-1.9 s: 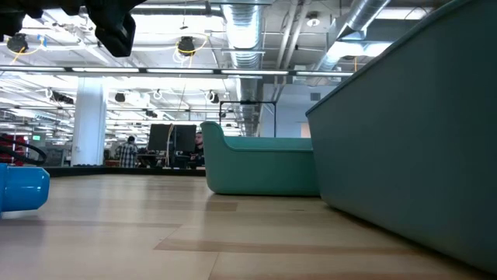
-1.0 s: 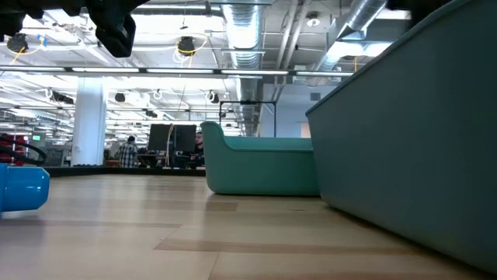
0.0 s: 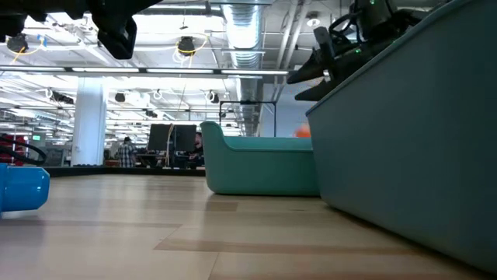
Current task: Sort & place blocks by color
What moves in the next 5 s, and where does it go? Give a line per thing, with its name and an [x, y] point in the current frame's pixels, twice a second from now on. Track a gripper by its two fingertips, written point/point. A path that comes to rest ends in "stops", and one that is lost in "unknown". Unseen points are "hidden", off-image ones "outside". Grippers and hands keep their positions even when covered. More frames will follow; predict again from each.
orange block: [305, 135] [296, 137] stops
blue block: [14, 188] [14, 188] [14, 188] [14, 188] [14, 188] [18, 188] [83, 123] hidden [413, 12] hidden hidden
robot's left gripper: outside [170, 8]/outside [113, 16]/outside [73, 49]/[60, 24] [34, 123]/outside [7, 192]/outside [37, 192]/[21, 195] outside outside [416, 63]/outside [270, 13]/outside
robot's right gripper: [288, 88]/[296, 104] [295, 26]/[295, 55] outside/[316, 17] outside/[328, 2] outside/[331, 1] outside/[328, 14] outside/[327, 10] outside outside stops

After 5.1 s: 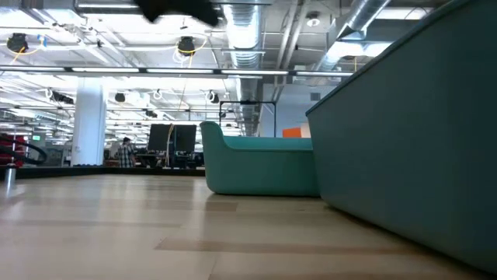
pink-red block: hidden hidden hidden hidden hidden [145, 9] [212, 31] [226, 93] [241, 155] hidden hidden
robot's left gripper: [224, 16]/outside outside outside outside outside outside [238, 45]/[238, 32] [238, 104]/[242, 91] [229, 86]/[236, 60] outside outside
robot's right gripper: outside outside outside outside outside outside outside outside outside [369, 13]/[366, 28] [393, 37]/[393, 38]

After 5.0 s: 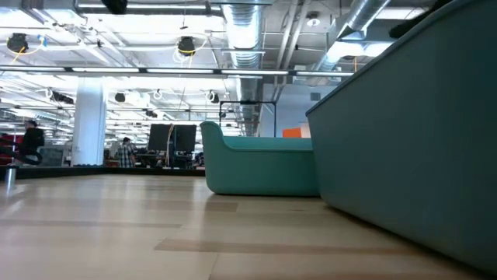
robot's left gripper: outside outside outside [127, 47]/[127, 47] [126, 54]/[126, 54] [121, 60]/[121, 60] [121, 55]/[121, 55] [119, 34]/[119, 34] [109, 33]/[109, 33] [104, 41]/[104, 41] [111, 52]/[111, 52]
robot's right gripper: [393, 37]/[393, 38] [402, 35]/[402, 35] [403, 35]/[403, 35] [394, 61]/[394, 61] [390, 82]/[390, 83] [390, 55]/[390, 56] [387, 88]/[387, 88] stops

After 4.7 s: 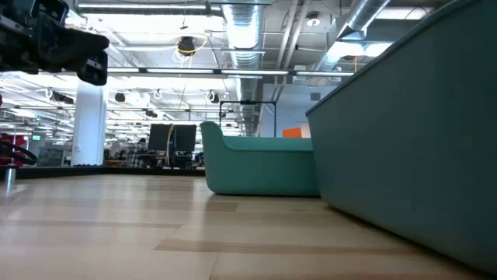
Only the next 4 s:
robot's left gripper: [105, 44]/[105, 44] [111, 53]/[111, 53] stops

